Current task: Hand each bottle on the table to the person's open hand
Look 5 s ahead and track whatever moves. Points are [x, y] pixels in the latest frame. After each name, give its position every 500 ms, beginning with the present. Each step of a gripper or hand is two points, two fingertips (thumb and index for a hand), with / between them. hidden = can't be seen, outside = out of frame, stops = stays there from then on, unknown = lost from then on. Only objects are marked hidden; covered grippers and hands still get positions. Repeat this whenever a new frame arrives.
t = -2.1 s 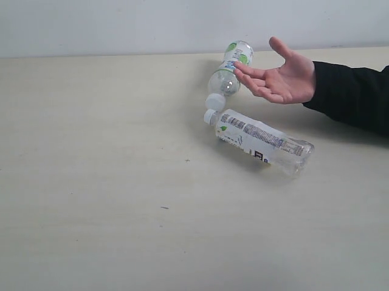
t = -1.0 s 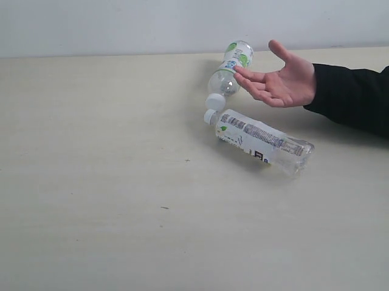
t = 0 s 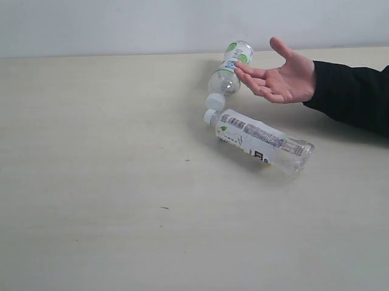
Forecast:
clear bottle with white label: [260, 141] [260, 141] [260, 141] [262, 141] [265, 137] [278, 81] [299, 47] [301, 59] [283, 86] [283, 86] [286, 73]
person's hand: [273, 39]/[236, 63] [273, 39]/[236, 63] [272, 39]/[236, 63] [271, 41]/[236, 64] [269, 43]/[236, 65] [271, 43]/[236, 65] [271, 45]/[236, 67] [272, 47]/[236, 71] [275, 49]/[235, 76] [278, 43]/[247, 67] [283, 35]/[251, 56]
robot's right gripper: outside [314, 106]/[330, 93] [275, 147]/[294, 119] [259, 165]/[281, 135] [269, 167]/[286, 147] [267, 107]/[291, 87] [290, 56]/[325, 39] [276, 82]/[307, 74] [268, 104]/[297, 97] [266, 105]/[298, 97] [263, 93]/[301, 83]

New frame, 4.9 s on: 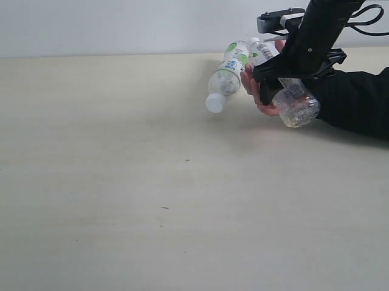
clear bottle with white label: [283, 84] [297, 33] hidden hidden hidden hidden hidden hidden hidden hidden hidden
person's hand: [278, 41]/[247, 65] [306, 8]/[269, 18] outside outside outside outside outside [322, 0]/[272, 7] [288, 31]/[246, 60] [286, 37]/[244, 64] [283, 44]/[243, 69]
robot's right gripper: [263, 102]/[299, 93] [302, 0]/outside [315, 66]/[316, 66] outside outside outside outside outside outside outside outside

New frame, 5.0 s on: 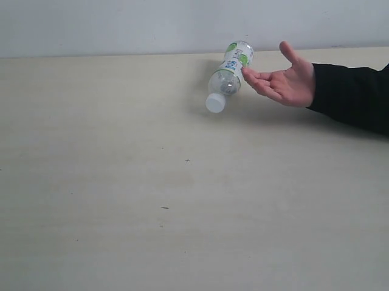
clear bottle with green label: [230, 75] [230, 75] [230, 75] [230, 75] [230, 75] [230, 75] [230, 75] [232, 75] [233, 75] [235, 62] [240, 32]
person's hand: [283, 44]/[243, 69] [283, 52]/[243, 82] [281, 57]/[242, 87] [277, 61]/[240, 85] [275, 64]/[240, 84] [274, 68]/[240, 83] [273, 73]/[241, 83] [272, 77]/[243, 84] [272, 78]/[244, 84] [273, 75]/[244, 85] [274, 70]/[244, 86]
robot's right gripper: outside [253, 4]/[257, 5] [232, 23]/[259, 30] [222, 41]/[256, 51] [218, 48]/[253, 59] [211, 67]/[245, 79] [211, 75]/[245, 85] [215, 77]/[241, 85] [215, 77]/[241, 85] [214, 65]/[242, 73] [217, 34]/[247, 42]

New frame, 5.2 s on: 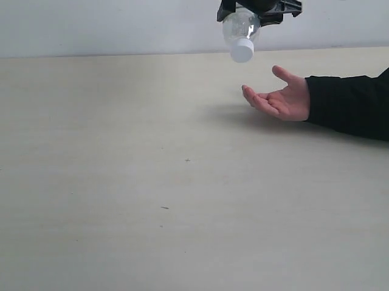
clear bottle with green label: [242, 20] [256, 14] [292, 49] [291, 75] [290, 100] [288, 107] [288, 106] hidden hidden hidden hidden
person's hand: [275, 69]/[244, 87] [276, 67]/[244, 84] [281, 64]/[245, 81] [286, 62]/[247, 83] [291, 60]/[249, 85] [291, 59]/[252, 83] [292, 56]/[253, 81] outside outside outside outside
robot's right gripper: [218, 17]/[250, 25] outside/[264, 2] [263, 55]/[300, 55] [270, 100]/[304, 97] [265, 115]/[298, 113] [263, 115]/[300, 113] [259, 106]/[305, 103] [300, 35]/[319, 33] [345, 43]/[346, 43] [362, 81]/[363, 81] [362, 76]/[363, 76]

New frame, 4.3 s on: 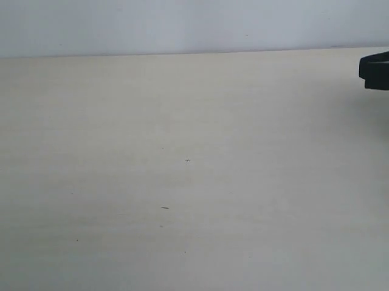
robot's right gripper: [361, 69]/[362, 69] [362, 76]/[363, 76] [362, 76]/[363, 76] outside outside outside stops

